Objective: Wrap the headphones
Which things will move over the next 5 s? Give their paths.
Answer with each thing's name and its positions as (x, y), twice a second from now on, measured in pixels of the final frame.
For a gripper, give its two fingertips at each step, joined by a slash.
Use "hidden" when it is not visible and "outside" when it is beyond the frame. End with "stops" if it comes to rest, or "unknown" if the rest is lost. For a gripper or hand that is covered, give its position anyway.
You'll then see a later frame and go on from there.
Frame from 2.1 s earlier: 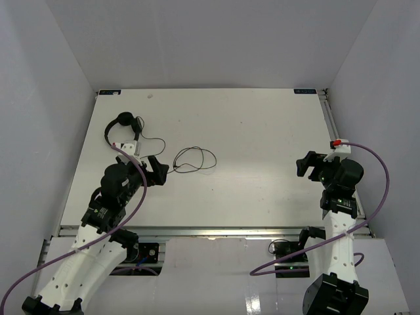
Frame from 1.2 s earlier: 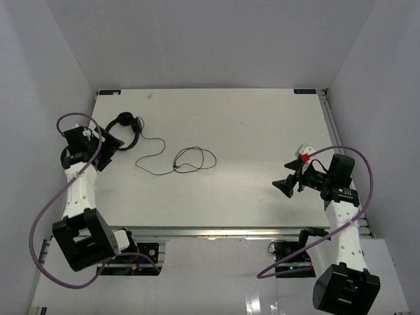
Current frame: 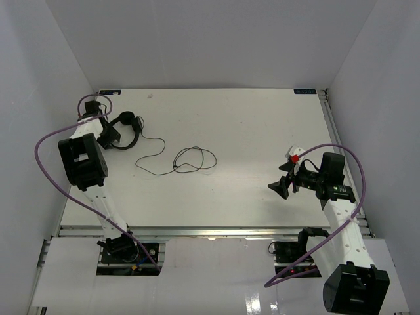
black headphones: (125, 129) (127, 133) (174, 135) (183, 148) (186, 144) (185, 133) (183, 127) (176, 120) (159, 107) (157, 109) (174, 130)
thin black headphone cable: (176, 156) (177, 157) (184, 161) (191, 166) (196, 164) (198, 163) (197, 159) (196, 154) (195, 147) (197, 146) (203, 153)
robot's left gripper: (111, 147)/(118, 141) (114, 148)/(114, 148) (152, 144)/(152, 144) (166, 157)/(166, 157) (169, 151)/(169, 151) (168, 140)/(168, 140) (169, 136)/(169, 136) (169, 131)/(169, 131) (157, 122)/(157, 122) (137, 119)/(137, 119) (152, 140)/(152, 140)
robot's right gripper: (267, 185)/(278, 168) (268, 184)/(278, 168) (254, 189)/(258, 167) (240, 172)/(238, 149) (221, 185)/(217, 163) (203, 176)/(201, 156) (196, 198)/(193, 179) (189, 198)/(187, 183) (189, 187)/(189, 187) (219, 156)/(219, 156) (243, 133)/(243, 133)

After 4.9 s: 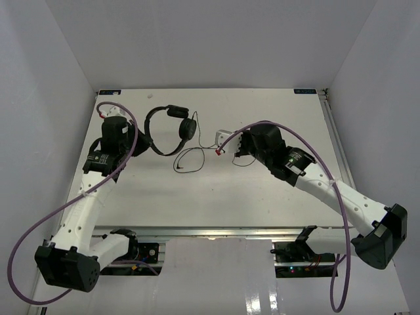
black headphones: (171, 129) (190, 140) (198, 157) (203, 174) (208, 189) (212, 190) (214, 182) (213, 164) (207, 138) (198, 118) (192, 97)
thin black headphone cable: (203, 152) (203, 159) (203, 163) (208, 164) (211, 165) (211, 165) (212, 165) (209, 163) (203, 153) (198, 143) (193, 134)
robot's left gripper: (151, 139)/(151, 139) (170, 149)/(170, 149) (181, 162)/(181, 162) (185, 176)/(185, 176) (188, 187)/(188, 187) (194, 189)/(194, 189) (196, 185)/(196, 185) (192, 163)/(192, 163) (185, 141)/(185, 141) (175, 127)/(175, 127) (168, 110)/(168, 110)
robot's right gripper: (244, 133)/(244, 133) (223, 151)/(223, 151) (220, 139)/(220, 139) (231, 130)/(231, 129) (219, 136)/(219, 136) (227, 133)/(228, 133) (225, 150)/(225, 150) (223, 160)/(223, 160) (212, 160)/(212, 160) (200, 171)/(199, 170) (197, 190)/(196, 188)

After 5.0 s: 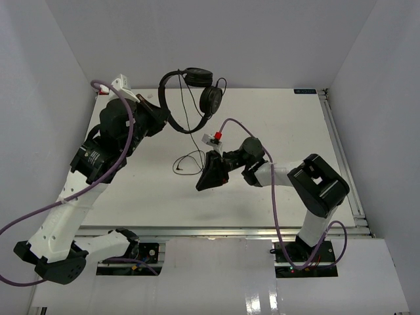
black headphones: (192, 98) (182, 90) (177, 89) (173, 104) (176, 128) (185, 145) (191, 162) (194, 171) (199, 177) (204, 181) (209, 185)
thin black headphone cable: (193, 133) (192, 140) (195, 150) (195, 159) (195, 164) (195, 170) (198, 176) (202, 178) (208, 178) (209, 179) (211, 180)
robot's left gripper: (168, 111)/(168, 111) (156, 102)/(156, 102) (149, 100)/(149, 100) (144, 111)/(144, 111) (149, 135)/(149, 135) (163, 146)/(163, 146) (169, 162)/(169, 162) (172, 168)/(172, 168) (177, 173)/(177, 173) (185, 176)/(185, 176) (189, 180)/(189, 180)
robot's right gripper: (197, 188)/(196, 187) (198, 200)/(197, 199) (202, 204)/(201, 203) (207, 188)/(207, 188) (215, 159)/(215, 159) (220, 150)/(220, 149) (221, 145)/(221, 145) (218, 141)/(218, 141) (219, 135)/(219, 134) (216, 139)/(216, 139) (212, 141)/(212, 140)

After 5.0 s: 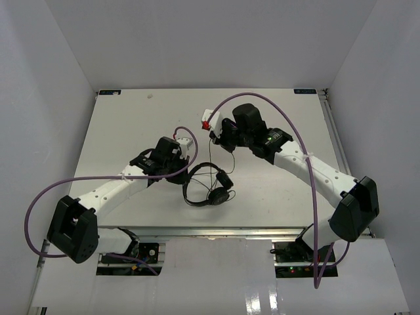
black headphones: (209, 185) (212, 182) (211, 179) (211, 180) (212, 178) (214, 174) (217, 166) (220, 150) (217, 128) (214, 109) (209, 100)
thin black headphone cable: (211, 180) (212, 179) (215, 177) (214, 177) (214, 177) (213, 178) (212, 177) (212, 167) (211, 155) (211, 145) (210, 143)
robot's left gripper: (189, 180)/(189, 180) (192, 178)/(192, 178) (191, 176)/(191, 176) (191, 177)/(191, 177) (191, 176)/(191, 176) (194, 174)/(194, 174) (196, 163)/(196, 163) (199, 149)/(199, 149) (196, 132)/(196, 132) (191, 116)/(191, 116) (185, 110)/(185, 110)
robot's right gripper: (212, 141)/(212, 141) (216, 141)/(216, 141) (229, 137)/(229, 137) (227, 137)/(227, 136) (228, 138)/(228, 138) (227, 145)/(227, 145) (218, 150)/(218, 149) (211, 155)/(211, 151) (211, 169)/(211, 166) (211, 170)/(211, 169) (212, 174)/(212, 173)

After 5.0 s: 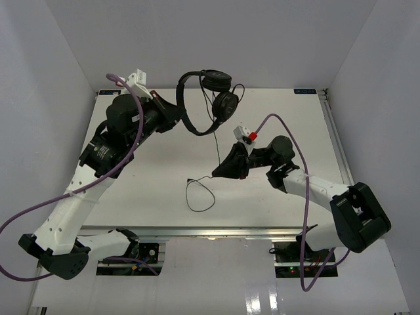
black headphones: (209, 100) (204, 95) (203, 97) (202, 97) (197, 96) (188, 101) (179, 107) (180, 125) (191, 158) (201, 176) (205, 181)
thin black headphone cable: (210, 143) (205, 139) (201, 139) (198, 137) (200, 136) (199, 140) (198, 144) (204, 151) (218, 163) (224, 172) (226, 176)
robot's left gripper: (184, 109)/(184, 109) (180, 104)/(180, 104) (178, 106)/(178, 106) (178, 105)/(178, 105) (174, 103)/(174, 103) (154, 96)/(154, 96) (141, 103)/(141, 103) (153, 132)/(153, 132) (166, 159)/(166, 159) (179, 174)/(179, 174) (185, 177)/(185, 177)
robot's right gripper: (212, 174)/(211, 173) (199, 166)/(198, 164) (190, 164)/(188, 160) (180, 163)/(178, 157) (177, 164)/(176, 163) (184, 169)/(184, 169) (202, 171)/(202, 171) (216, 153)/(216, 153) (218, 142)/(218, 142) (216, 147)/(216, 147) (218, 151)/(218, 150)

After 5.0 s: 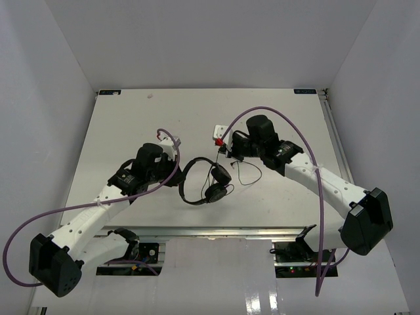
black headphones: (205, 181) (208, 179) (211, 161) (212, 140) (205, 119) (197, 101) stops
thin black headphone cable: (226, 176) (226, 175) (222, 161) (217, 144) (208, 130) (198, 112) (199, 110) (201, 116) (201, 118) (199, 126) (202, 115)
robot's left gripper: (185, 177)/(185, 177) (188, 177)/(188, 177) (189, 157)/(189, 157) (188, 136)/(188, 136) (182, 120)/(182, 120) (174, 107)/(174, 107) stops
robot's right gripper: (218, 151)/(218, 150) (218, 157)/(219, 155) (212, 165)/(213, 161) (207, 170)/(207, 165) (206, 171)/(205, 167) (204, 180)/(203, 177) (201, 169)/(204, 148) (194, 172)/(194, 153) (192, 176)/(187, 162) (191, 189)/(184, 174) (193, 190)/(186, 178)

